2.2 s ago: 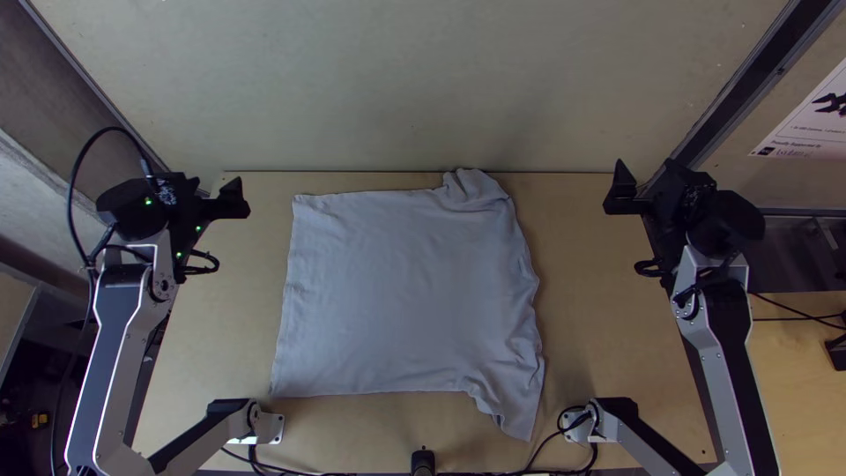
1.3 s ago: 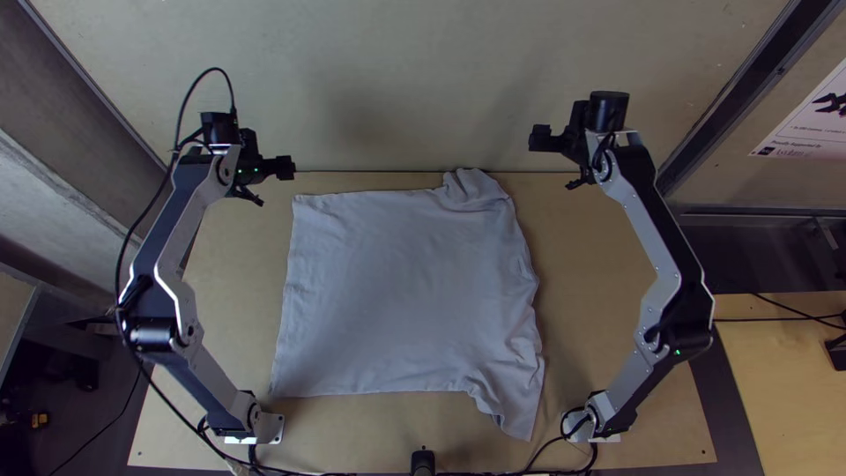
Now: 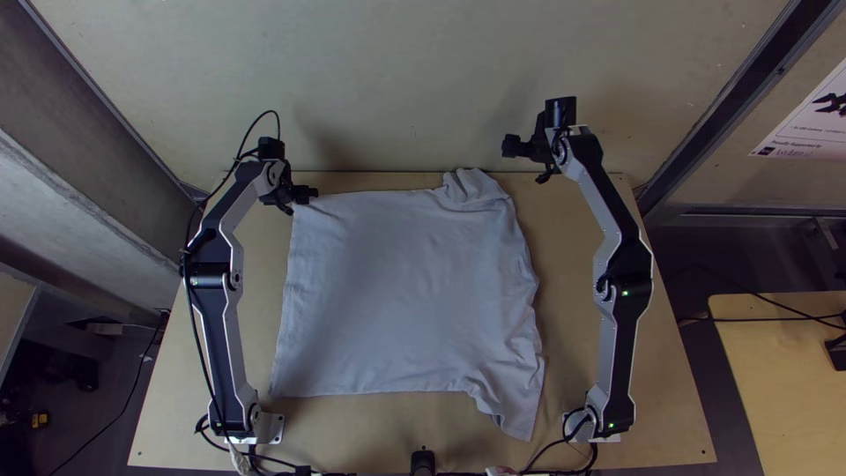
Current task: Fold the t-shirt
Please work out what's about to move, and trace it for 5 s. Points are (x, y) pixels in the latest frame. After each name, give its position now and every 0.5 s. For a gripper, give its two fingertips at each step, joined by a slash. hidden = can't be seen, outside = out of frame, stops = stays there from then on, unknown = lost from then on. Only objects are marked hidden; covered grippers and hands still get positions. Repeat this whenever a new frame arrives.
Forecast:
light grey t-shirt: (410, 294) (410, 294) (410, 294) (410, 294) (410, 294) (410, 294) (410, 292) (411, 288) (412, 301) (414, 313) (414, 316)
robot's left gripper: (275, 200)/(306, 200) (279, 200)/(311, 200) (283, 196)/(315, 196) (283, 194)/(315, 194) (282, 192)/(314, 192) (281, 191)/(314, 191) (289, 175)/(289, 175) (286, 186)/(286, 186) (280, 209)/(286, 209) (270, 238)/(299, 237) (276, 258)/(304, 257)
robot's right gripper: (504, 145)/(536, 149) (488, 170)/(518, 174) (480, 178)/(508, 181) (478, 178)/(507, 179) (479, 180)/(507, 181) (479, 183)/(508, 183) (499, 158)/(529, 161) (509, 166)/(541, 169) (517, 199)/(551, 201) (515, 244)/(549, 245) (518, 272)/(550, 273)

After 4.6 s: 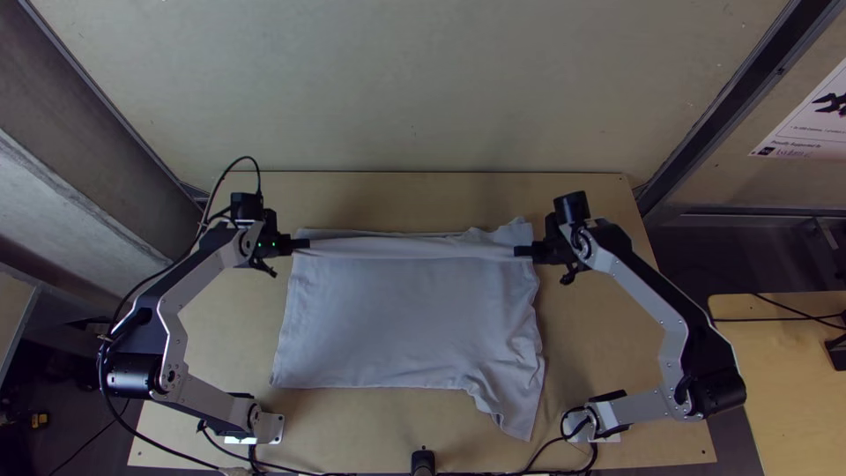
robot's left gripper: (285, 245)/(285, 245) (275, 259)/(307, 258) (265, 254)/(299, 252) (253, 269)/(289, 271) (247, 340)/(283, 350) (247, 360)/(280, 379) (254, 367)/(282, 389) (260, 364)/(286, 389) (266, 362)/(291, 386) (267, 356)/(294, 379) (265, 354)/(293, 376)
robot's right gripper: (516, 254)/(549, 255) (518, 272)/(550, 274) (537, 263)/(571, 268) (558, 259)/(597, 267) (560, 271)/(599, 278) (556, 284)/(594, 290) (548, 302)/(586, 307) (532, 346)/(570, 352) (526, 387)/(565, 386) (518, 396)/(556, 393) (512, 389)/(549, 384)

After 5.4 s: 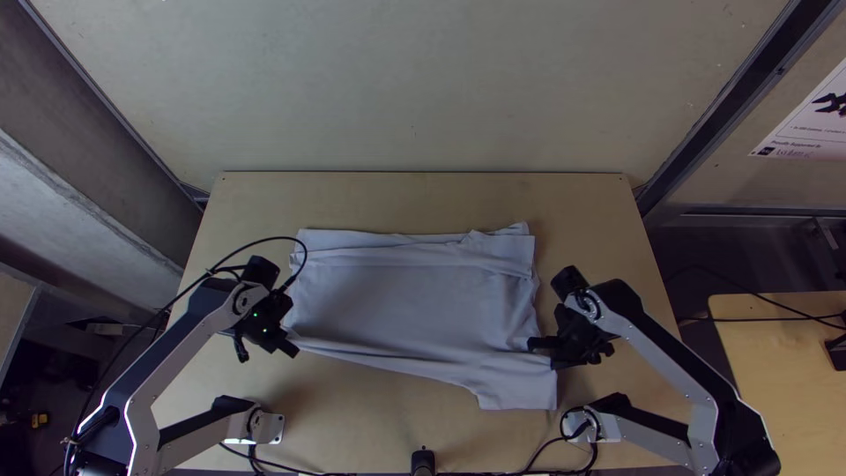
light grey t-shirt: (422, 307) (422, 287) (419, 275) (416, 267) (416, 266) (416, 266) (416, 266) (416, 266) (407, 266) (383, 265) (360, 264)
robot's left gripper: (260, 335)/(290, 355) (255, 309)/(287, 327) (260, 270)/(291, 287) (264, 245)/(295, 261) (272, 239)/(303, 252) (275, 245)/(303, 248) (259, 252)/(282, 244) (275, 265)/(293, 256) (321, 261)/(341, 255) (330, 260)/(357, 260) (261, 262)/(292, 259)
robot's right gripper: (533, 366)/(571, 367) (533, 322)/(571, 324) (526, 277)/(563, 280) (518, 246)/(552, 250) (514, 248)/(546, 252) (534, 237)/(567, 239) (577, 210)/(618, 215) (594, 191)/(639, 199) (593, 194)/(637, 201) (576, 217)/(619, 224) (564, 225)/(605, 233)

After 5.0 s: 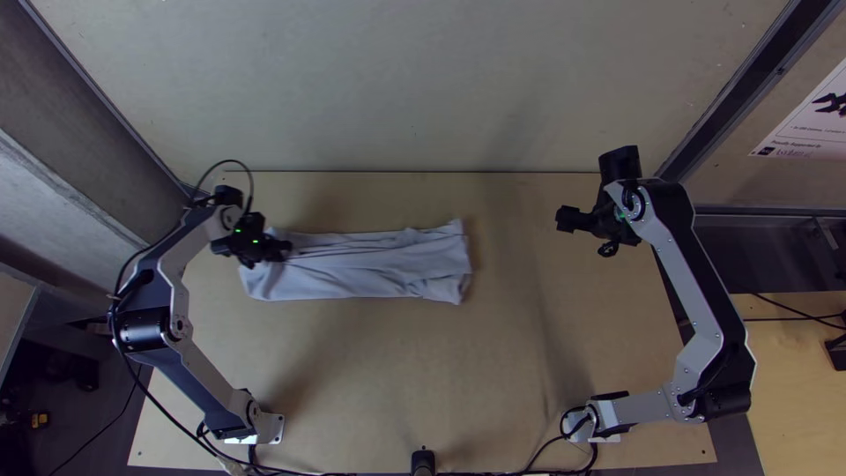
light grey t-shirt: (360, 264) (353, 264) (347, 263) (341, 262) (352, 262) (357, 262) stops
robot's left gripper: (261, 262)/(292, 259) (187, 244)/(226, 251) (236, 222)/(274, 238) (303, 228)/(336, 243) (360, 233)/(392, 245) (391, 228)/(422, 225) (316, 185)/(355, 191) (187, 166)/(238, 168) (147, 227)/(207, 228) (147, 258)/(209, 254) (195, 276)/(246, 274)
robot's right gripper: (564, 225)/(605, 233) (561, 228)/(601, 237) (564, 227)/(605, 237) (564, 230)/(604, 241) (563, 238)/(602, 248) (564, 239)/(604, 249) (581, 186)/(625, 192) (627, 156)/(683, 161) (672, 214)/(733, 219) (633, 255)/(687, 256) (567, 285)/(609, 283)

